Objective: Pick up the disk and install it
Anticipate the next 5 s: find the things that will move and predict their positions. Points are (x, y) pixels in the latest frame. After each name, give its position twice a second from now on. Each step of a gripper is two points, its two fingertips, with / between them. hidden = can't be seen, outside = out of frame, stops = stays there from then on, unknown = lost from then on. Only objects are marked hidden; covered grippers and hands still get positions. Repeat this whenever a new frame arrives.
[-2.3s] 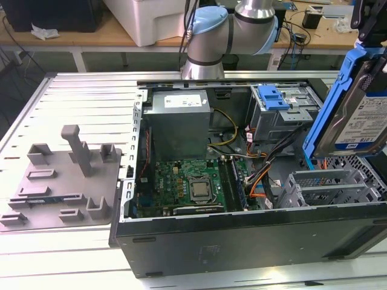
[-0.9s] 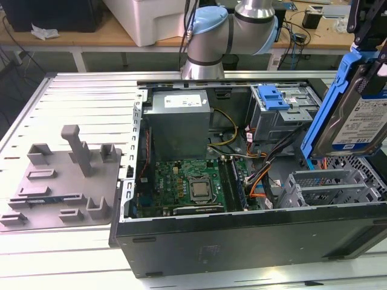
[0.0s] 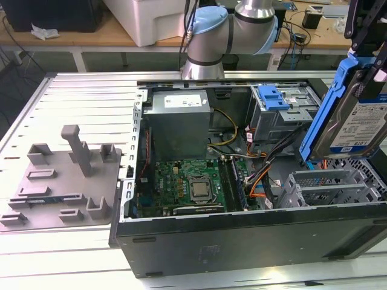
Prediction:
hard disk in blue caddy: (359, 112) (359, 114) (359, 115) (359, 115) (358, 117) (358, 119) (358, 121) (357, 123) stops
gripper: (349, 84)/(362, 97) (348, 86)/(361, 99) (348, 88)/(361, 101) (348, 88)/(360, 101) (347, 91)/(359, 104) (346, 94)/(359, 107) (346, 97)/(359, 110) (346, 98)/(359, 111) stops

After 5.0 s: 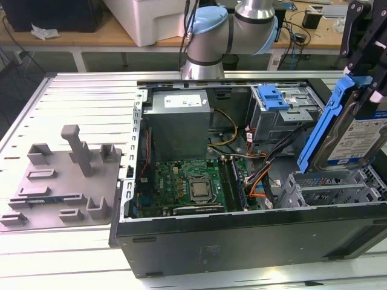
hard disk in blue caddy: (357, 126) (356, 127) (355, 128) (355, 129) (354, 130) (354, 131) (353, 132) (353, 133) stops
gripper: (345, 100)/(358, 114) (345, 101)/(358, 115) (344, 102)/(357, 116) (344, 104)/(356, 118) (343, 106)/(355, 120) (343, 107)/(355, 121) (342, 108)/(354, 122) (342, 109)/(354, 123) (341, 110)/(353, 124) (342, 112)/(353, 126) (342, 113)/(354, 128)

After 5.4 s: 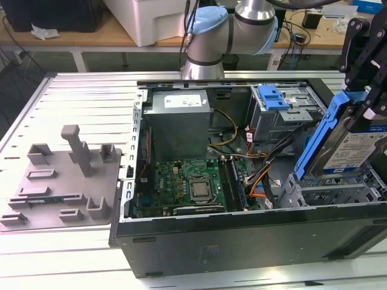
hard disk in blue caddy: (353, 137) (353, 137) (352, 138) (351, 139) (351, 140) (350, 141) (349, 142) (349, 144) (348, 145) stops
gripper: (342, 113)/(353, 128) (342, 114)/(353, 129) (342, 115)/(353, 130) (342, 117)/(353, 132) (342, 118)/(353, 133) (341, 119)/(352, 134) (341, 120)/(351, 135) (340, 122)/(351, 137) (339, 124)/(350, 139) (339, 125)/(349, 140) (338, 126)/(348, 141)

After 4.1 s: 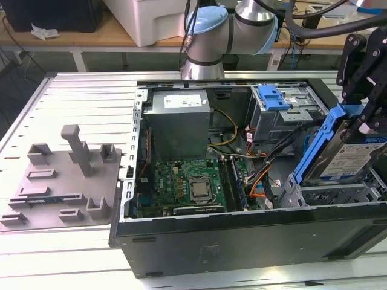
hard disk in blue caddy: (348, 146) (347, 147) (346, 148) (345, 150) (344, 153) (342, 155) (341, 157) (340, 159) (340, 160) stops
gripper: (339, 124)/(349, 139) (338, 125)/(349, 140) (337, 127)/(348, 142) (336, 129)/(346, 144) (335, 132)/(345, 147) (334, 134)/(343, 149) (332, 136)/(342, 152) (331, 138)/(341, 153) (331, 140)/(340, 155) (330, 141)/(339, 157) (329, 143)/(338, 158)

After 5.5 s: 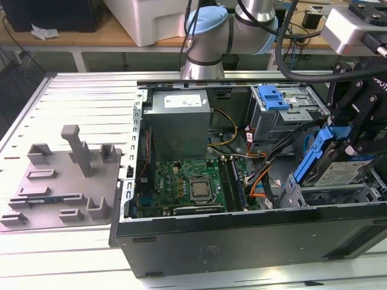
hard disk in blue caddy: (337, 163) (327, 179) (317, 195) (314, 199) stops
gripper: (329, 143)/(338, 158) (328, 140)/(339, 160) (328, 140)/(339, 160) (328, 141)/(339, 160) (328, 141)/(339, 160) (327, 141)/(339, 160) (328, 140)/(339, 160) (331, 130)/(343, 148) (337, 128)/(349, 144) (341, 126)/(353, 142) (344, 124)/(357, 139)

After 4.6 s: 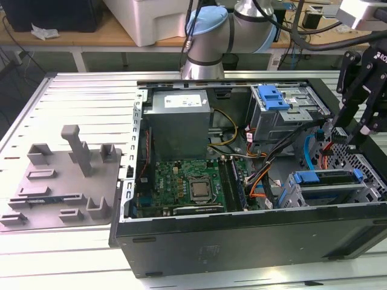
gripper: (341, 126)/(354, 141) (344, 124)/(357, 139) (346, 121)/(359, 135) (344, 116)/(356, 129) (341, 112)/(354, 124) (344, 113)/(355, 124) (343, 114)/(354, 126) (342, 116)/(352, 128) (343, 119)/(352, 129) stops

